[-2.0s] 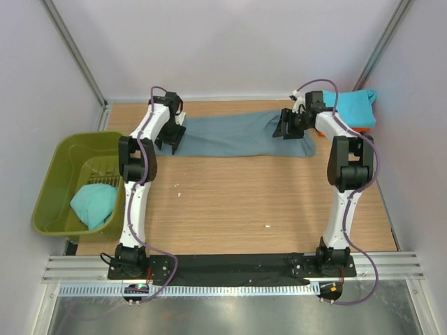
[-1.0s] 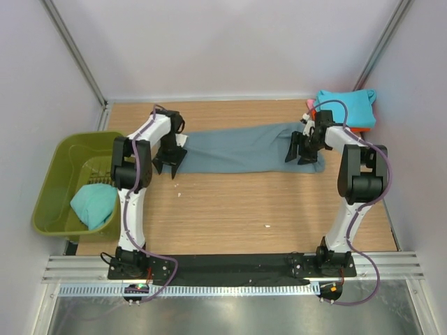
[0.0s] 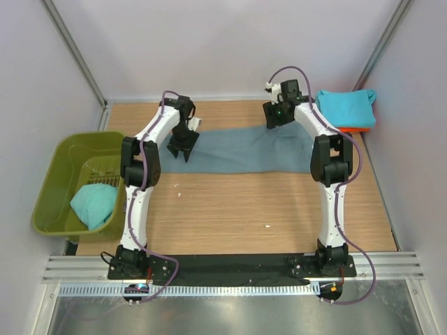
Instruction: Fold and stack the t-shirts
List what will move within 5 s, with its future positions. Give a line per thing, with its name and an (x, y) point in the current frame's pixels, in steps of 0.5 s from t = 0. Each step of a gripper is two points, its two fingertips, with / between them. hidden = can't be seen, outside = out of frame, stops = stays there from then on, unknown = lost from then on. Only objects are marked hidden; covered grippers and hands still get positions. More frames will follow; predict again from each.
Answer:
robot's right gripper: (268, 127)/(279, 124) (269, 133)/(279, 128) (275, 136)/(275, 136) (281, 140)/(281, 140) (281, 153)/(285, 152) (274, 140)/(279, 138) (271, 141)/(277, 138) (270, 141)/(276, 138) (272, 140)/(273, 139) (272, 133)/(272, 133) (259, 123)/(259, 123)

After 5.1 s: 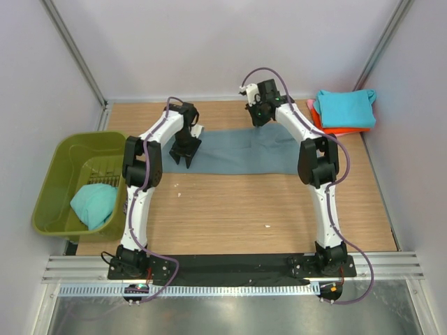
robot's left gripper: (180, 164)/(189, 167) (180, 164)/(189, 167) (178, 166)/(187, 170) (177, 166)/(186, 170) (178, 166)/(186, 170) (178, 166)/(187, 170) (178, 166)/(187, 170) (178, 166)/(187, 170) (179, 166)/(187, 170) (175, 155)/(185, 160) (169, 162)/(180, 166)
robot's right gripper: (254, 124)/(254, 124) (257, 123)/(266, 118) (285, 120)/(295, 118) (283, 127)/(292, 125) (285, 125)/(285, 125) (286, 122)/(286, 122) (284, 121)/(288, 120) (285, 119)/(286, 119) (285, 115)/(286, 114) (293, 104)/(305, 102) (285, 144)/(297, 144)

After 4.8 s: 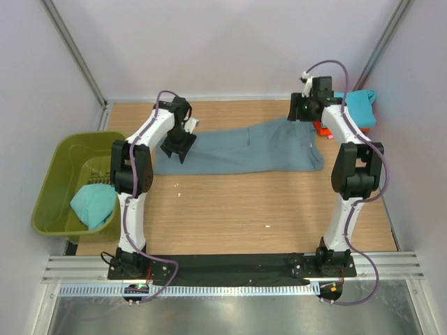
grey-blue t-shirt: (244, 148) (244, 148) (237, 147) (237, 151) (237, 153) (237, 156) (238, 159) (238, 162) (237, 164) (235, 168) (234, 170)
robot's left gripper: (171, 157)/(182, 162) (169, 163)/(179, 167) (168, 176)/(177, 180) (176, 198)/(185, 205) (183, 211)/(183, 211) (199, 224)/(201, 228) (207, 218)/(211, 227) (203, 227)/(207, 234) (204, 232)/(204, 234) (217, 237)/(217, 238) (237, 239)/(238, 240)
robot's right gripper: (288, 119)/(301, 119) (285, 146)/(297, 146) (278, 129)/(291, 130) (271, 116)/(284, 116) (269, 116)/(283, 116) (263, 115)/(277, 113) (277, 102)/(294, 102) (273, 132)/(289, 133) (275, 137)/(291, 138) (263, 126)/(278, 125) (248, 117)/(263, 115)

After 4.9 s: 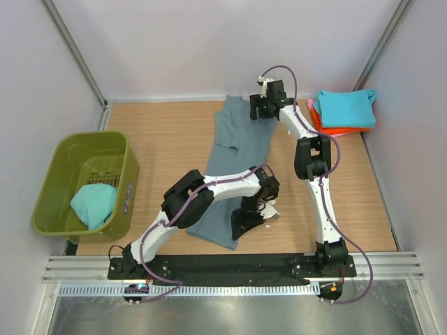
grey-blue t-shirt: (234, 170) (234, 171) (235, 172) (235, 171) (235, 171) (235, 172) (235, 172) (235, 172) (236, 168) (238, 153) (238, 144)
robot's left gripper: (235, 239)/(236, 240) (246, 239)/(246, 240) (248, 239)/(249, 240) (249, 232)/(255, 241) (241, 185)/(252, 202) (188, 217)/(203, 217) (193, 236)/(206, 230) (201, 232)/(207, 229) (205, 229)/(205, 229) (215, 188)/(215, 188) (218, 158)/(218, 158)
robot's right gripper: (250, 118)/(264, 115) (243, 117)/(258, 114) (239, 115)/(253, 113) (242, 109)/(257, 107) (280, 84)/(296, 88) (259, 194)/(272, 203) (248, 234)/(262, 242) (243, 237)/(251, 241) (251, 233)/(251, 233) (256, 193)/(256, 193) (262, 161)/(262, 161)

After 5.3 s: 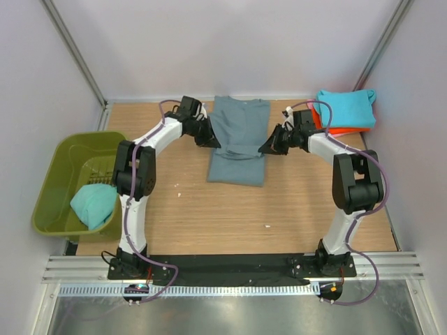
grey-blue t-shirt: (238, 142) (239, 140) (239, 140) (239, 140) (239, 140) (239, 140) (239, 140) (240, 141) (240, 136) (240, 130) (240, 131)
robot's left gripper: (220, 146)/(220, 146) (211, 141)/(219, 137) (203, 175)/(214, 167) (209, 178)/(219, 169) (210, 180)/(219, 172) (213, 179)/(218, 174) (215, 176)/(216, 176) (219, 163)/(219, 163) (220, 166)/(221, 166) (211, 103)/(222, 100) (210, 124)/(221, 121)
robot's right gripper: (260, 151)/(260, 151) (256, 140)/(267, 146) (259, 170)/(270, 179) (255, 178)/(266, 187) (254, 179)/(263, 187) (256, 179)/(261, 183) (258, 179)/(258, 179) (266, 164)/(266, 164) (267, 167)/(267, 167) (261, 105)/(266, 109) (265, 129)/(273, 133)

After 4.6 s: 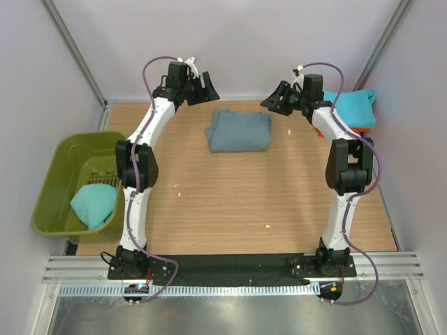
grey-blue t-shirt: (240, 131) (240, 131) (240, 132) (240, 132) (240, 133) (240, 133) (240, 133) (257, 130) (290, 119) (316, 104) (326, 96)
robot's left gripper: (206, 100)/(219, 97) (218, 126)/(227, 122) (251, 142)/(258, 136) (260, 147)/(266, 141) (258, 148)/(264, 142) (258, 148)/(264, 142) (257, 149)/(264, 143) (209, 114)/(215, 111) (202, 132)/(210, 130) (201, 137)/(209, 136) (204, 139)/(212, 138)
robot's right gripper: (261, 105)/(267, 109) (267, 129)/(274, 133) (265, 131)/(273, 135) (272, 127)/(279, 133) (266, 126)/(272, 132) (256, 127)/(261, 133) (260, 131)/(260, 132) (275, 123)/(276, 123) (304, 109)/(305, 108) (327, 89)/(329, 89) (349, 85)/(351, 84)

